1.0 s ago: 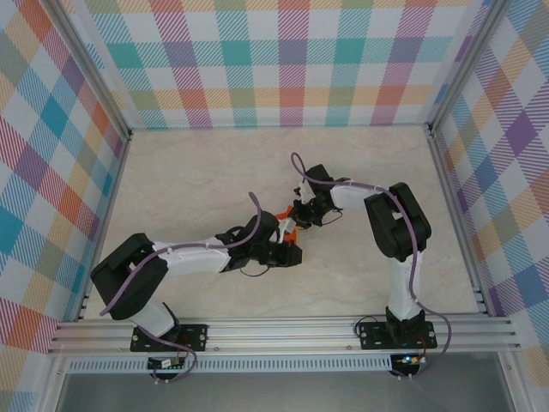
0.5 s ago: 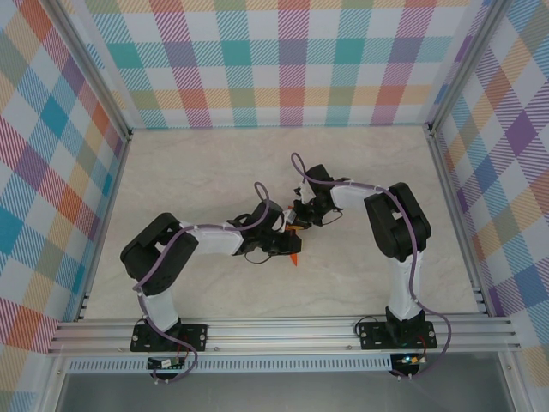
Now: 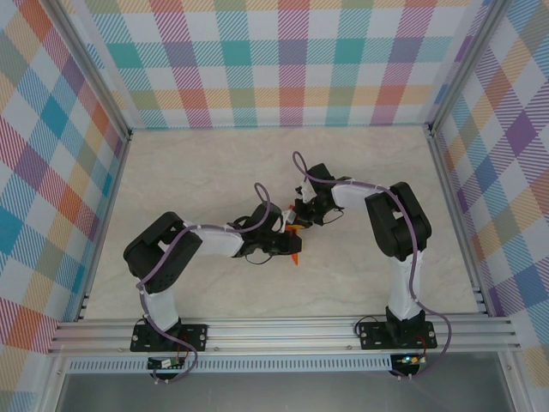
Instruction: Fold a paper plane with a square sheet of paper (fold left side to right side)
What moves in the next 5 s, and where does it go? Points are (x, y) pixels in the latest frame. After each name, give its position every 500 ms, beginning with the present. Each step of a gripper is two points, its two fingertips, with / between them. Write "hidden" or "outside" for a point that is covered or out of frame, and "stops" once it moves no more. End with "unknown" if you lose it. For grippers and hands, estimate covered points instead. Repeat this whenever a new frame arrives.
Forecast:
orange paper: (288, 230) (288, 231) (288, 231) (287, 231) (287, 231) (289, 232) (290, 231) (290, 231) (298, 232) (306, 234) (303, 233)
robot's left gripper: (302, 249)/(303, 249) (299, 255)/(299, 255) (298, 259)/(298, 259) (296, 267)/(296, 267) (295, 275)/(295, 275) (251, 226)/(257, 226) (233, 225)/(240, 224) (219, 222)/(236, 220) (212, 222)/(244, 220) stops
robot's right gripper: (289, 226)/(289, 226) (289, 226)/(289, 226) (289, 227)/(289, 227) (289, 228)/(289, 228) (288, 226)/(289, 227) (290, 203)/(304, 204) (296, 236)/(304, 235) (288, 229)/(288, 229) (305, 240)/(311, 241) (300, 239)/(318, 238) (298, 248)/(310, 248)

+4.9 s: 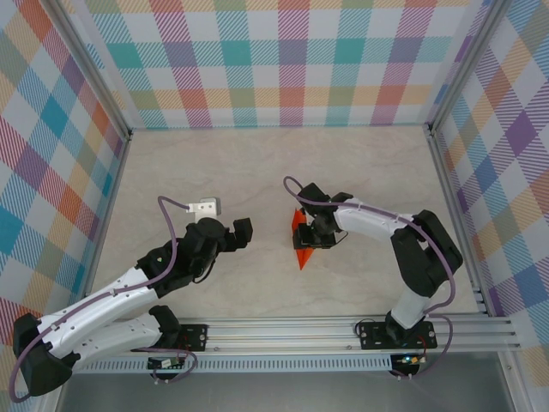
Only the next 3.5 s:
orange paper: (305, 235) (298, 225) (299, 183) (301, 186) (303, 190) stops
robot's left gripper: (212, 222)/(244, 220) (211, 222)/(243, 220) (211, 224)/(243, 223) (211, 225)/(243, 225) (211, 227)/(243, 226) (183, 218)/(211, 206) (152, 221)/(183, 210) (169, 213)/(199, 209)
robot's right gripper: (299, 247)/(312, 247) (298, 236)/(298, 236) (298, 193)/(298, 193) (299, 203)/(300, 203) (296, 205)/(304, 204) (311, 195)/(338, 192) (370, 220)/(400, 226) (365, 198)/(393, 200)

